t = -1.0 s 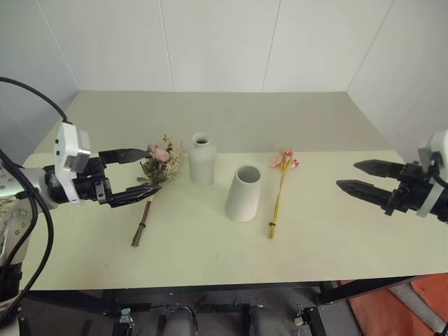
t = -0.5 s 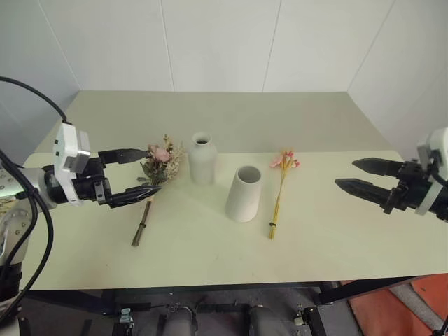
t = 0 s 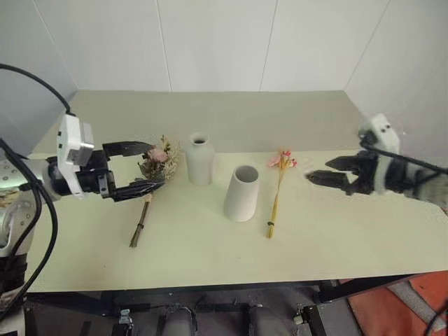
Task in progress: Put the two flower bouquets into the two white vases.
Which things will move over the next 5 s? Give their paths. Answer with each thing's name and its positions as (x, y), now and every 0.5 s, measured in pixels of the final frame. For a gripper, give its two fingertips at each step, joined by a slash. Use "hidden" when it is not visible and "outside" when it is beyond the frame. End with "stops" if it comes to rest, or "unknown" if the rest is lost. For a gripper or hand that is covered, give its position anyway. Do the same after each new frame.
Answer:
yellow wheat bouquet with red flowers: (282, 183) (282, 183) (286, 128) (291, 74) (282, 53) (252, 105) (238, 119) (240, 120) stops
dried bouquet with pink rose: (156, 179) (156, 179) (156, 179) (156, 179) (156, 179) (156, 179) (156, 179) (152, 178) (138, 146) (146, 10) (202, 41)
left gripper: (155, 146)/(166, 181) (160, 145)/(171, 180) (158, 147)/(167, 182) (155, 149)/(164, 184) (152, 151)/(161, 186) (151, 151)/(159, 186) (136, 176)/(152, 200) (139, 194)/(148, 204) (126, 167)/(132, 170) (158, 43)/(165, 45) (206, 74)/(212, 76)
right gripper: (325, 164)/(305, 176) (291, 167)/(275, 183) (290, 121)/(278, 132) (289, 75)/(282, 80) (279, 57)/(273, 60) (260, 114)/(251, 117) (291, 146)/(277, 166) (311, 150)/(302, 180) (314, 158)/(307, 188) (314, 157)/(305, 185) (321, 155)/(308, 184)

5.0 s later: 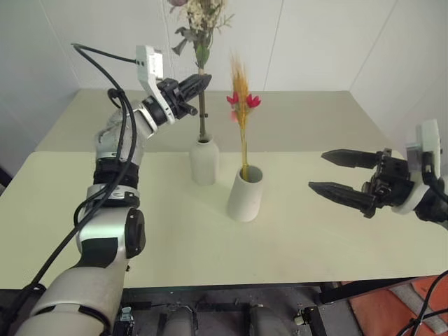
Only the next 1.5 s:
dried bouquet with pink rose: (202, 41) (206, 57) (207, 82) (206, 99)
left gripper: (206, 74)/(212, 76) (209, 95)/(214, 97) (169, 122)/(178, 136) (120, 144)/(134, 174)

